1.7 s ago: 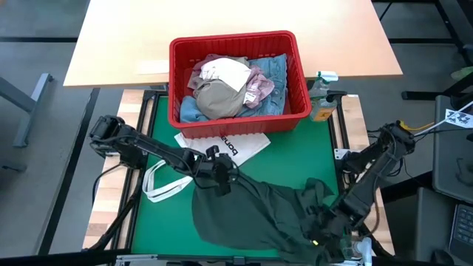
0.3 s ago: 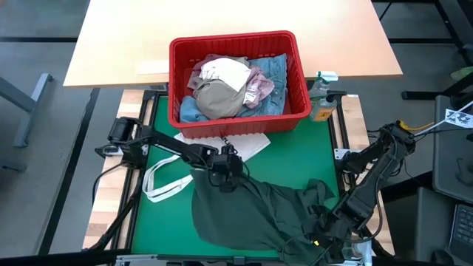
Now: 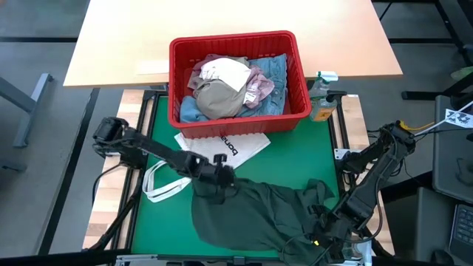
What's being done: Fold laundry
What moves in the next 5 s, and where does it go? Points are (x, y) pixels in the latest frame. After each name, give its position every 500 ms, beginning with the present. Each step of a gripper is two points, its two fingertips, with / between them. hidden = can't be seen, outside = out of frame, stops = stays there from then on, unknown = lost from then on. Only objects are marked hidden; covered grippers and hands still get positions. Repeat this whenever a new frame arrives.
robot's left gripper: (231, 184)/(231, 184) (216, 219)/(215, 219) (218, 223)/(216, 230) (226, 206)/(224, 215) (225, 188)/(224, 195) (224, 189)/(222, 195) (223, 192)/(223, 192) (224, 184)/(224, 184) (206, 168)/(206, 168) (213, 169)/(214, 174) (218, 171)/(219, 180)
robot's right gripper: (313, 244)/(313, 243) (313, 244)/(313, 244) (313, 244)/(313, 244) (313, 244)/(313, 244) (313, 244)/(313, 244) (313, 244)/(313, 244) (313, 243)/(313, 243) (308, 240)/(308, 239) (298, 193)/(298, 193) stops

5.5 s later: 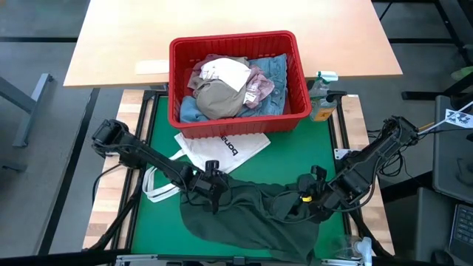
dark green button shirt: (253, 216) (253, 216) (253, 216) (253, 205) (252, 194) (252, 185) stops
robot's left gripper: (225, 182)/(224, 191) (228, 182)/(228, 190) (226, 183)/(226, 184) (217, 152)/(217, 153) (207, 128)/(207, 129) (204, 129)/(205, 129) (204, 129)/(205, 129) (204, 127)/(205, 129) (203, 126)/(207, 132) (208, 169)/(209, 174) (208, 217)/(207, 222)
robot's right gripper: (300, 196)/(300, 196) (300, 196)/(300, 196) (299, 195)/(299, 195) (305, 158)/(305, 158) (309, 125)/(309, 125) (316, 122)/(316, 122) (316, 122)/(316, 122) (314, 121)/(315, 120) (311, 124)/(318, 118) (287, 168)/(290, 162) (294, 218)/(294, 210)

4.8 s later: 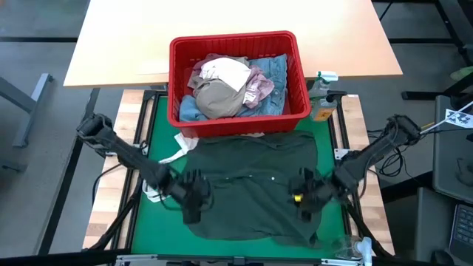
robot's left gripper: (208, 200)/(208, 205) (209, 222)/(208, 231) (209, 224)/(207, 235) (208, 225)/(206, 235) (208, 225)/(206, 236) (209, 225)/(206, 235) (210, 227)/(207, 237) (207, 233)/(203, 243) (206, 234)/(205, 237) (196, 238)/(196, 239) (195, 214)/(195, 214)
robot's right gripper: (287, 202)/(288, 194) (297, 237)/(296, 229) (305, 249)/(303, 241) (315, 257)/(314, 249) (316, 252)/(316, 244) (314, 252)/(314, 244) (315, 246)/(315, 239) (317, 247)/(317, 240) (313, 252)/(313, 252) outside/(313, 265) (308, 233)/(308, 233)

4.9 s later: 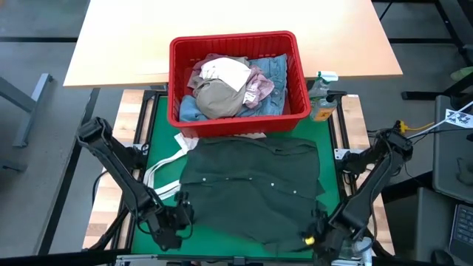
dark green button shirt: (253, 189) (253, 179) (253, 176) stops
robot's left gripper: (195, 222)/(195, 222) (197, 186)/(197, 186) (198, 180)/(198, 180) (198, 175)/(198, 177) (196, 173)/(198, 179) (191, 197)/(194, 202) (193, 204)/(197, 209) (195, 205)/(199, 210) (198, 201)/(202, 205) (203, 203)/(207, 208) (204, 204)/(205, 206)
robot's right gripper: (308, 244)/(308, 243) (314, 200)/(314, 200) (309, 193)/(310, 192) (310, 186)/(310, 185) (311, 184)/(316, 177) (308, 207)/(312, 199) (304, 212)/(308, 204) (303, 212)/(307, 204) (303, 211)/(307, 203) (303, 211)/(307, 203) (305, 215)/(309, 206)

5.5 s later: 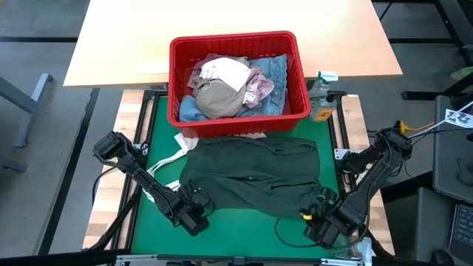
robot's left gripper: (203, 205)/(204, 207) (201, 201)/(202, 207) (201, 202)/(202, 206) (202, 202)/(203, 205) (203, 203)/(203, 203) (203, 203)/(203, 203) (203, 203)/(203, 203) (198, 206)/(198, 206) (184, 207)/(184, 207) (182, 212)/(182, 212) (168, 209)/(168, 209)
robot's right gripper: (307, 217)/(311, 209) (307, 217)/(311, 209) (306, 217)/(310, 208) (313, 217)/(317, 209) (315, 216)/(321, 210) (313, 217)/(320, 211) (309, 216)/(315, 210) (318, 207)/(318, 206) (325, 200)/(325, 199) (329, 209)/(329, 208) (332, 209)/(332, 208)

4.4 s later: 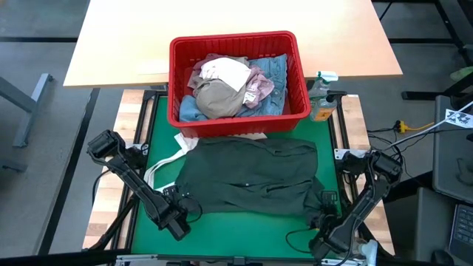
dark green button shirt: (251, 177) (247, 180) (245, 183) stops
robot's left gripper: (182, 211)/(182, 211) (170, 210)/(170, 210) (172, 211)/(172, 211) (174, 211)/(174, 211) (174, 211)/(174, 211) (175, 211)/(175, 211) (175, 211)/(175, 211) (175, 211)/(175, 211) (175, 212)/(175, 212) (170, 213)/(170, 213) (163, 214)/(163, 214)
robot's right gripper: (329, 209)/(329, 208) (331, 209)/(331, 208) (330, 209)/(330, 208) (329, 210)/(329, 207) (321, 216)/(322, 208) (301, 223)/(304, 215) (310, 205)/(313, 198) (299, 221)/(301, 217) (298, 225)/(301, 220) (299, 231)/(299, 230) (314, 221)/(314, 221)

